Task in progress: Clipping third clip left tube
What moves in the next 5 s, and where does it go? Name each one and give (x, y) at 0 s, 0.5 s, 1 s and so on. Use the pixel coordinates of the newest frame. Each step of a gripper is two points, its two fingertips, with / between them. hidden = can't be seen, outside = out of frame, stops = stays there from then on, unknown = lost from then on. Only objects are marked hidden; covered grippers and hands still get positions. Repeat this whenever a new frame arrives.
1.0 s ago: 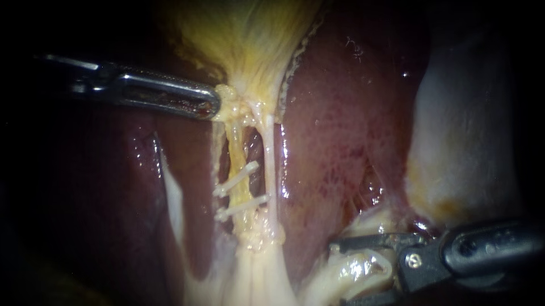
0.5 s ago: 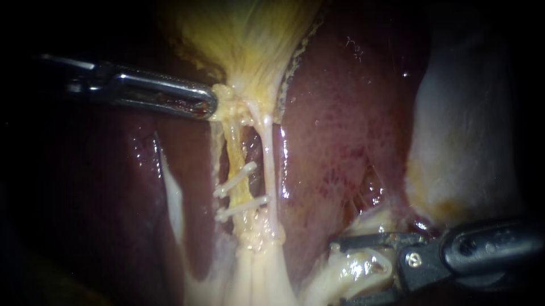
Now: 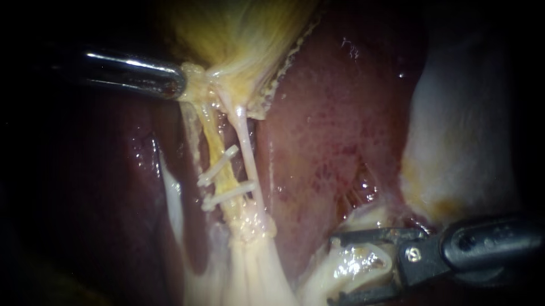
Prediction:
white surgical clip: (366, 263) (364, 257) (336, 221) (308, 186) (275, 164) (254, 150) (248, 142) (245, 138) (238, 133) (228, 126) (217, 120)
right gripper: (331, 239)/(329, 303) (331, 232)/(328, 295) (305, 198)/(298, 257) (279, 165)/(267, 219) (249, 145)/(231, 191) (230, 132)/(213, 174) (224, 127)/(210, 165) (221, 124)/(209, 159) (212, 123)/(202, 152) (196, 122)/(190, 144) (181, 122)/(178, 136)

